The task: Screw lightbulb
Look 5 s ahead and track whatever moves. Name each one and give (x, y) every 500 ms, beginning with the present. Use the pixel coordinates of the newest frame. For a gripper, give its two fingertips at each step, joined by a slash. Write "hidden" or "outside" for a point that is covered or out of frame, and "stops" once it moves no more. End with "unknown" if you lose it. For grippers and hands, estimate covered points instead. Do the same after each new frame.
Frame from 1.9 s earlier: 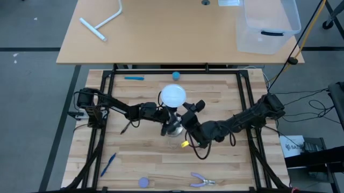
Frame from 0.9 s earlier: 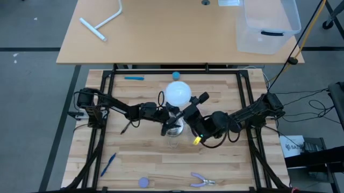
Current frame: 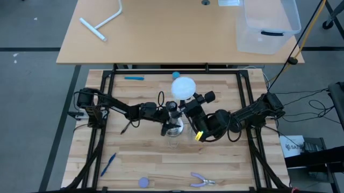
white light bulb: (183, 90) (186, 88) (187, 92) (187, 96) (185, 88) (185, 78) (187, 78) (190, 88) hidden hidden hidden
robot's left gripper: (181, 119)/(179, 128) (180, 120)/(179, 129) (180, 117)/(179, 127) (180, 113)/(178, 127) (168, 104)/(168, 120) (145, 93)/(148, 109) (143, 92)/(146, 107) stops
robot's right gripper: (180, 89)/(187, 86) (183, 88)/(190, 85) (184, 91)/(190, 87) (184, 96)/(190, 91) (184, 89)/(190, 85) (180, 81)/(185, 76) (195, 77)/(199, 73) (191, 97)/(193, 93) (193, 104)/(195, 100) (193, 108)/(195, 104) (192, 109)/(195, 104)

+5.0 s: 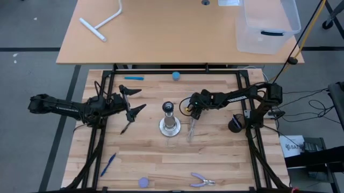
white light bulb: hidden (189, 109) (192, 103) (195, 99) (197, 98) (196, 98) (193, 100) (190, 104) (189, 107) stops
robot's left gripper: (142, 90)/(147, 105) (143, 91)/(147, 106) (143, 91)/(147, 106) (137, 98)/(138, 100) (130, 99)/(130, 99) (133, 104)/(133, 104) (136, 109)/(136, 109) (136, 112)/(136, 112) stops
robot's right gripper: (192, 109)/(195, 104) (190, 112)/(194, 104) (193, 103)/(196, 95) (203, 101)/(203, 101) (213, 101)/(213, 101) (217, 105)/(217, 105) (216, 110)/(216, 110) (216, 118)/(216, 118) stops

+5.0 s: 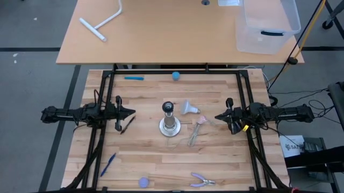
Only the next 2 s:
white light bulb: (189, 108) (190, 105) (192, 101) (194, 99) (196, 98)

